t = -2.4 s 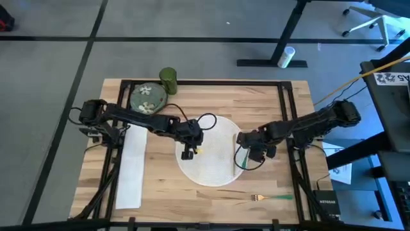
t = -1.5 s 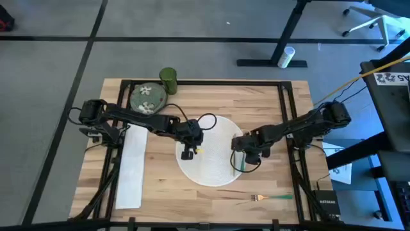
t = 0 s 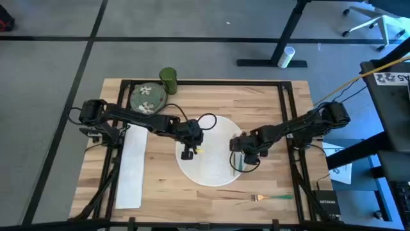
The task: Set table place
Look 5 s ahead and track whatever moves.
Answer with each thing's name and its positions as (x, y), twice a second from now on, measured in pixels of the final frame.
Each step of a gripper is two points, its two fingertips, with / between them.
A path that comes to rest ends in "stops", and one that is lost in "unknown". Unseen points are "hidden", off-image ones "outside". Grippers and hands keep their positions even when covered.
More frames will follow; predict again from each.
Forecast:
right gripper: (241, 153)/(243, 153) (240, 153)/(242, 154) (239, 153)/(242, 154) (240, 153)/(242, 154) (238, 153)/(240, 154) (239, 153)/(242, 154) (237, 153)/(242, 154) (236, 152)/(243, 153) (236, 149)/(243, 150) (236, 143)/(243, 145) (236, 142)/(242, 144)

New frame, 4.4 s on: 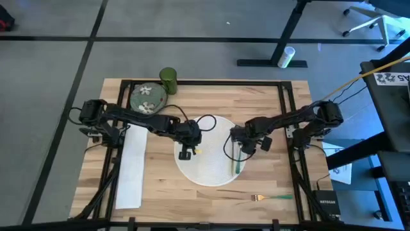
white napkin: (133, 162) (133, 162) (133, 162) (133, 162) (133, 162) (133, 162) (133, 162) (133, 162) (133, 162) (135, 162) (151, 164)
left gripper: (197, 153)/(197, 150) (197, 153)/(197, 150) (197, 153)/(197, 150) (197, 153)/(197, 150) (196, 154)/(196, 152) (187, 162)/(187, 159) (168, 171)/(169, 169) (153, 174)/(155, 172) (141, 173)/(143, 171) (143, 173)/(145, 171) (159, 172)/(160, 169)

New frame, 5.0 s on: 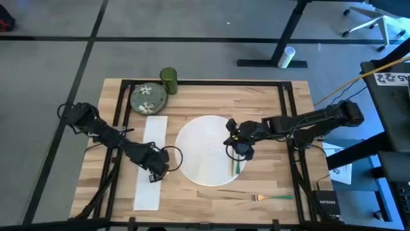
white napkin: (151, 164) (153, 162) (155, 161) (155, 161) (155, 161) (155, 161) (155, 161) (155, 161) (157, 160) (160, 159) (162, 157)
left gripper: (159, 172)/(160, 169) (161, 170)/(162, 167) (163, 167)/(164, 165) (148, 187)/(151, 183) (138, 203)/(146, 197) (136, 209)/(146, 202) (139, 208)/(147, 202) (142, 206)/(146, 203) (145, 204)/(148, 202) (149, 202)/(151, 200) (152, 200)/(154, 197)

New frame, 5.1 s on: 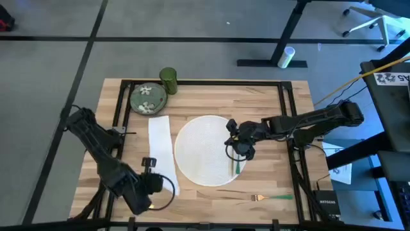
white napkin: (163, 157) (163, 159) (163, 155) (162, 151) stops
left gripper: (152, 200)/(154, 197) (154, 197)/(156, 194) (156, 180)/(158, 178) (158, 165)/(160, 162) (160, 150)/(161, 148) (161, 143)/(162, 141) (161, 137)/(163, 134) (161, 137)/(163, 133) (161, 139)/(164, 133) (160, 161)/(162, 158) (159, 169)/(161, 166)

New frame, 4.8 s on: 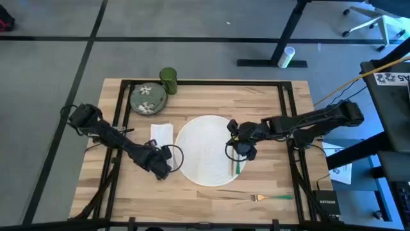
white napkin: (161, 147) (159, 154) (159, 156) (159, 157) (161, 156) stops
left gripper: (160, 165)/(162, 162) (157, 174)/(159, 171) (157, 177)/(159, 175) (158, 172)/(160, 169) (162, 168)/(164, 166) (165, 167)/(167, 164) (162, 172)/(166, 169) (157, 180)/(163, 175) stops
right gripper: (232, 141)/(236, 145) (231, 141)/(235, 145) (218, 143)/(221, 147) (205, 138)/(208, 142) (203, 137)/(205, 141) (203, 137)/(205, 141) (192, 137)/(194, 141) (179, 138)/(180, 141) (177, 135)/(178, 139) (176, 134)/(178, 136) (170, 137)/(171, 139)

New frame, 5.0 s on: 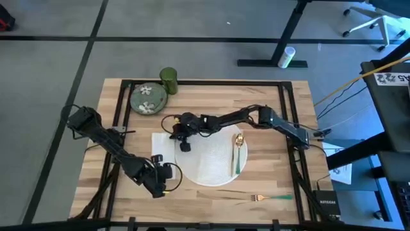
left gripper: (158, 180)/(165, 175) (154, 188)/(161, 183) (157, 184)/(163, 179) (157, 184)/(162, 180) (158, 183)/(163, 179) (160, 181)/(164, 177) (160, 182)/(164, 179) (160, 184)/(165, 180) (158, 166)/(162, 161) (155, 152)/(159, 148) (163, 141)/(165, 137)
right gripper: (170, 137)/(171, 139) (168, 136)/(169, 138) (168, 136)/(168, 138) (168, 137)/(168, 138) (168, 136)/(168, 138) (168, 136)/(168, 138) (167, 136)/(168, 138) (167, 135)/(168, 137) (167, 135)/(168, 137) (166, 137)/(167, 139) (183, 130)/(184, 133)

